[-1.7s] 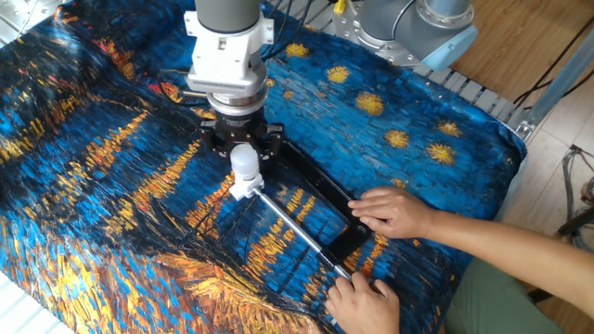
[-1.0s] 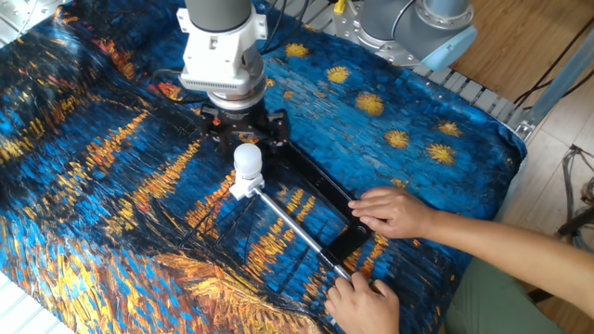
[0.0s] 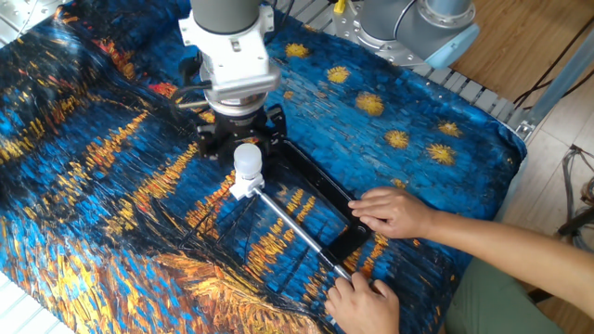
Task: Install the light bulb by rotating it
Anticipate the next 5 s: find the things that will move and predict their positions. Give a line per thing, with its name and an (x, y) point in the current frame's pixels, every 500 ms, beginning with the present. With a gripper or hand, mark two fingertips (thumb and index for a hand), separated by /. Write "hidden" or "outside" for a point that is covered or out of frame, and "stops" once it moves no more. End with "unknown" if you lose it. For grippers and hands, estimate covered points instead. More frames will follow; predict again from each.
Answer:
gripper: (268, 150)/(223, 160) (264, 152)/(223, 170) (263, 154)/(227, 172) (262, 158)/(230, 174) (261, 162)/(233, 176) (259, 164)/(235, 176) (259, 166)/(240, 173) (254, 169)/(239, 172) (250, 162)/(236, 161) (266, 168)/(234, 162) (271, 167)/(236, 161)

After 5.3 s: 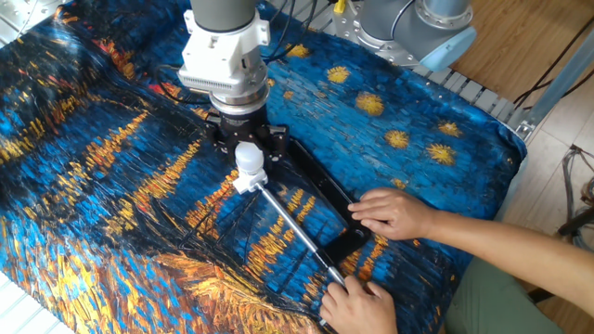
gripper: (272, 165)/(236, 159) (268, 161)/(231, 158) (274, 157)/(235, 163) (272, 155)/(235, 165) (266, 153)/(233, 167) (265, 154)/(234, 170) (264, 156)/(236, 171) (264, 158)/(238, 172) (261, 161)/(238, 173) stops

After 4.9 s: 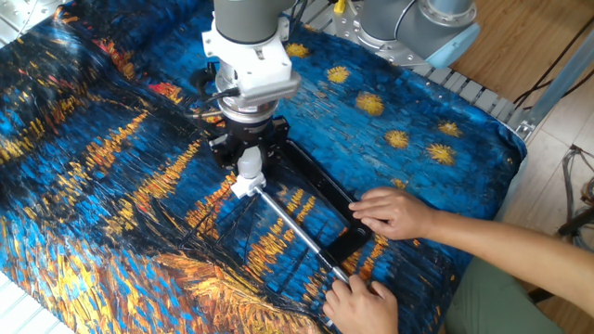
gripper: (261, 164)/(240, 171) (260, 166)/(239, 169) (253, 167)/(234, 167) (253, 165)/(235, 162) (270, 163)/(239, 155) (277, 158)/(241, 150) (271, 153)/(231, 153) (267, 157)/(227, 164) (268, 157)/(231, 168) (267, 156)/(235, 170) (264, 161)/(235, 174)

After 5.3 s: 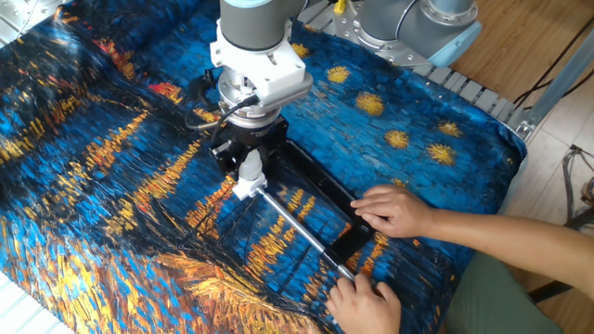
white bulb socket: (250, 186) (250, 185) (251, 184) (255, 182) (259, 181) (261, 181) (258, 187) (255, 191) stops
hand on the left: (380, 284)/(359, 275) (379, 284)/(359, 275) (378, 285)/(358, 276) (374, 288)/(355, 280) (373, 294)/(354, 286) (374, 298)/(354, 289) (386, 299)/(367, 285) (375, 287)/(354, 276) (321, 228)/(293, 219) (271, 174)/(233, 168) (299, 221)/(253, 208)
gripper: (263, 162)/(236, 175) (263, 164)/(240, 175) (264, 163)/(243, 171) (263, 167)/(244, 168) (266, 173)/(246, 168) (284, 165)/(242, 154) (288, 156)/(248, 148) (277, 142)/(241, 137) (245, 135)/(236, 133) (225, 128)/(224, 127) (214, 124)/(214, 124)

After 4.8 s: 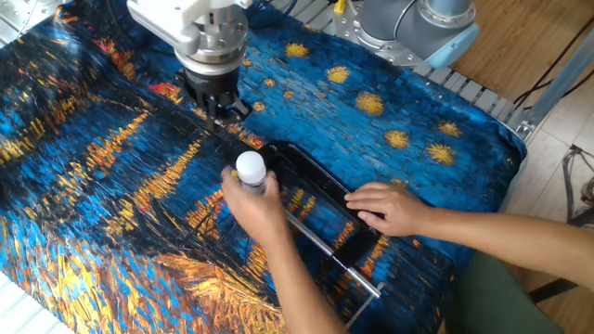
hand on the left: (272, 175)/(228, 169) (348, 275)/(319, 262) (381, 312)/(362, 298) (379, 314)/(361, 298) stops
gripper: (215, 124)/(215, 124) (212, 124)/(212, 124) (225, 130)/(199, 122) (244, 133)/(202, 137) (257, 128)/(216, 146) (260, 127)/(223, 151) (267, 137)/(233, 162) (268, 143)/(236, 168) (268, 148)/(238, 171) (267, 151)/(239, 173) (268, 153)/(243, 171)

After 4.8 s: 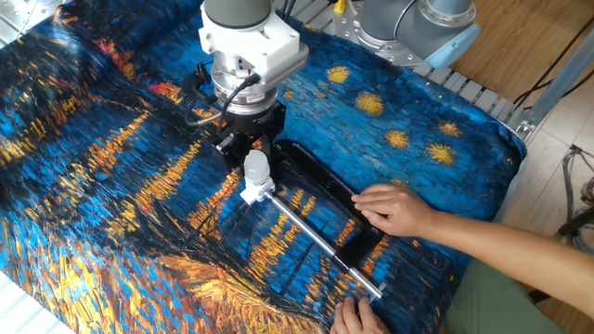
gripper: (267, 153)/(241, 172) (267, 153)/(246, 169) (267, 152)/(243, 167) (263, 155)/(245, 166) (261, 158)/(248, 165) (260, 158)/(247, 162) (259, 160)/(248, 160) (263, 157)/(251, 155) (281, 158)/(245, 149) (283, 153)/(245, 146) (280, 154)/(239, 155)

